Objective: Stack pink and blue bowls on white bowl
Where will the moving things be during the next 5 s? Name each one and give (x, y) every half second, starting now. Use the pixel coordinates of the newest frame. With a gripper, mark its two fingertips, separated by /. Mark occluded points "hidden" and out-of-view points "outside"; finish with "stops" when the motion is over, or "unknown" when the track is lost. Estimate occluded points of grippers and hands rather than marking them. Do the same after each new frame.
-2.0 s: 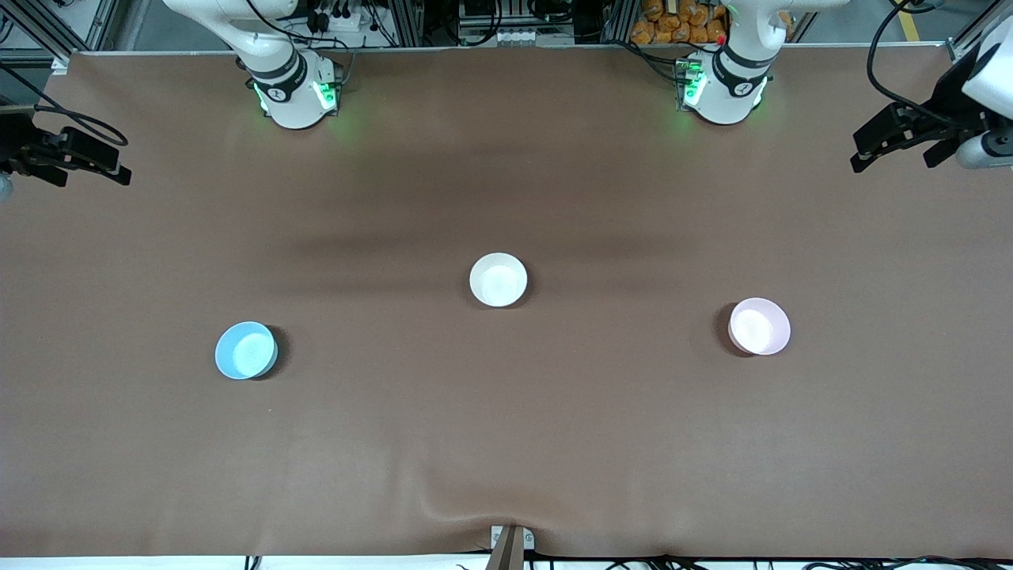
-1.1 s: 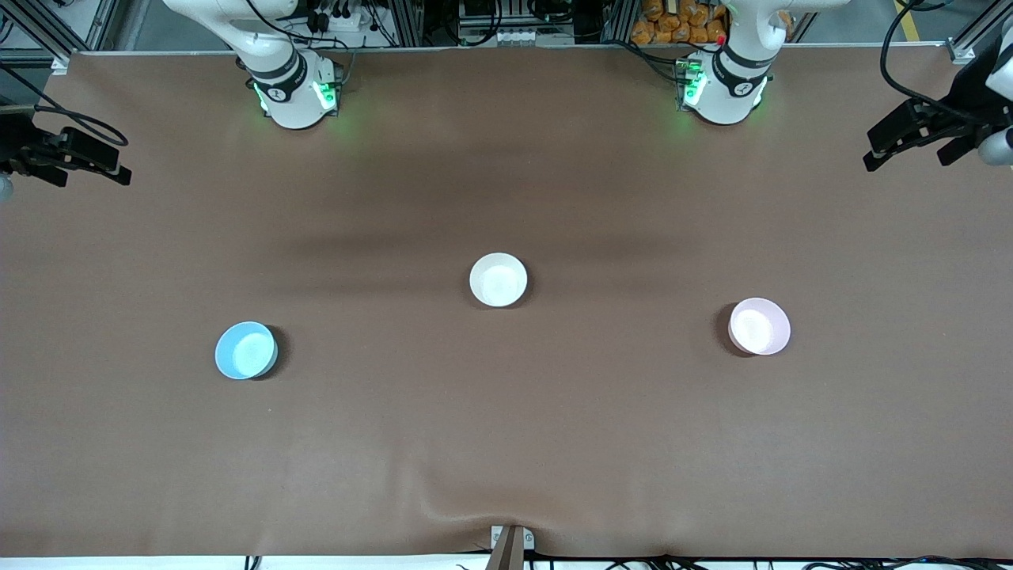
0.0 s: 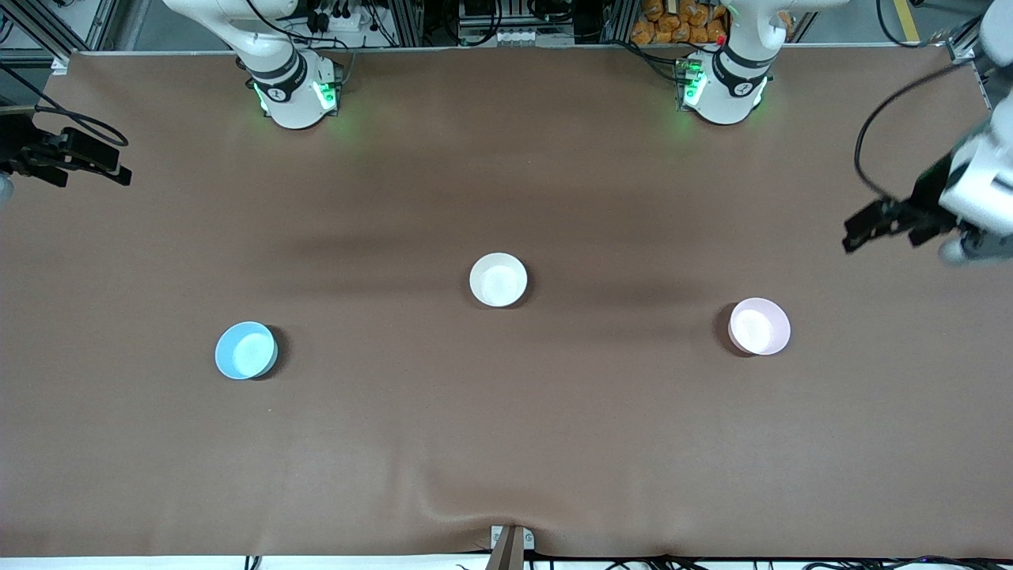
pink bowl: (760, 326) (760, 326) (760, 326) (760, 326) (758, 327) (707, 318) (640, 306) (584, 297) (551, 292) (524, 279) (497, 266)
robot's left gripper: (848, 252)/(908, 245) (821, 308)/(870, 299) (792, 337)/(833, 328) (774, 334)/(812, 326) (776, 328)/(785, 326) (752, 324)/(753, 323) (678, 308)/(679, 308) (602, 291)/(603, 291) (574, 288)/(576, 288) (545, 273)/(546, 273) (522, 263)/(524, 263)
robot's right gripper: (69, 181)/(128, 179) (69, 181)/(128, 180) (70, 182)/(128, 180) (71, 184)/(130, 183) (69, 184)/(127, 184) (69, 185)/(127, 184) (70, 185)/(128, 184) (99, 218)/(153, 217) (150, 286)/(197, 287) (180, 330)/(222, 334) (203, 346)/(242, 351)

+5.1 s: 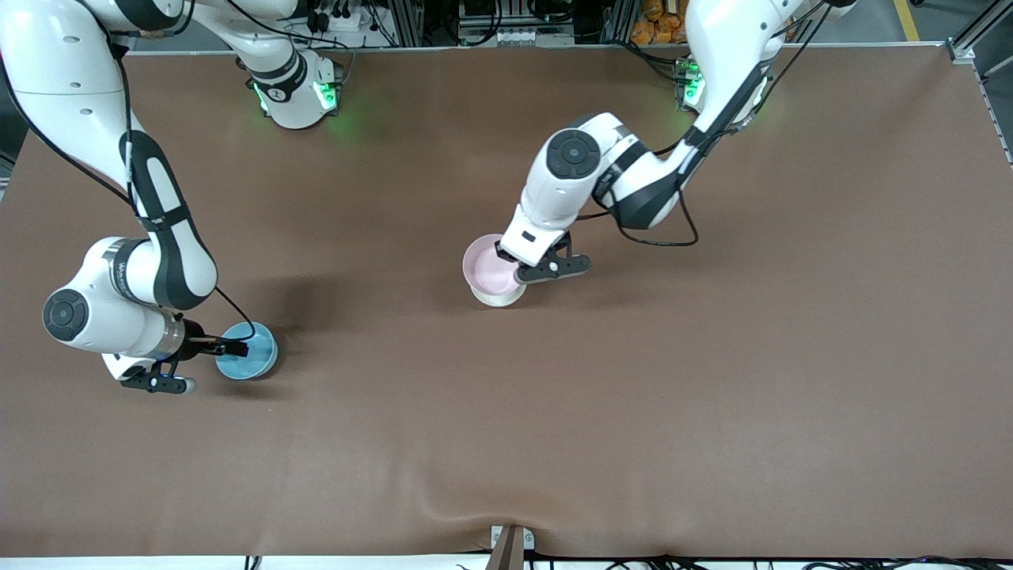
blue bowl: (245, 350) (248, 351) (247, 353) (241, 344) (285, 326) (327, 308) (360, 293) (420, 275) (484, 268) (507, 270) (501, 271)
robot's left gripper: (520, 262)/(521, 262) (517, 259)/(518, 259) (519, 260)/(520, 260) (518, 259)/(519, 259) (518, 264)/(519, 264) (509, 276)/(531, 271) (616, 324)/(666, 309) (730, 312)/(786, 293) (808, 299)/(866, 283) (840, 273)/(903, 261) (882, 243)/(951, 232)
robot's right gripper: (204, 347)/(243, 351) (219, 349)/(231, 351) (221, 349)/(222, 349) (213, 342)/(214, 342) (248, 326)/(249, 326) (300, 307)/(301, 307) (323, 297)/(324, 297) (399, 272)/(400, 272) (456, 267)/(457, 267) (486, 262)/(487, 262) (472, 264)/(473, 264)

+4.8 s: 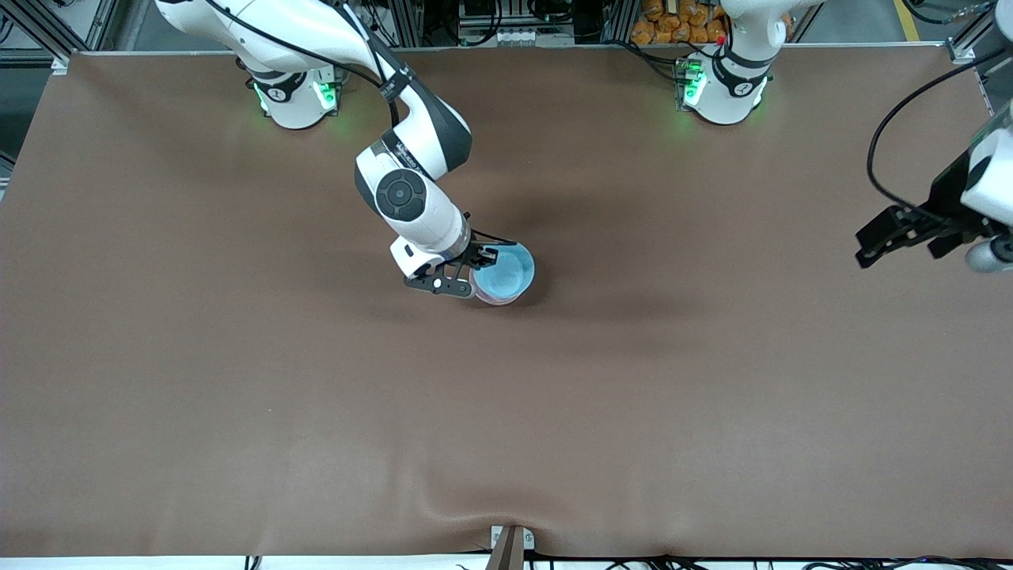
robot's left gripper: (863, 262)/(929, 253) (895, 226)/(963, 215) (891, 215)/(959, 204) (895, 215)/(962, 204) (901, 217)/(968, 205) (898, 227)/(965, 215) (890, 233)/(957, 222) (886, 236)/(952, 225) (870, 235)/(936, 226) (864, 210)/(928, 203) (866, 197)/(932, 192)
robot's right gripper: (476, 264)/(477, 264) (471, 265)/(472, 265) (467, 264)/(478, 266) (441, 262)/(479, 268) (369, 293)/(410, 299) (301, 309)/(345, 314) (250, 275)/(300, 278) (173, 237)/(228, 235) (98, 207)/(156, 202) (71, 204)/(130, 201) (66, 208)/(125, 207)

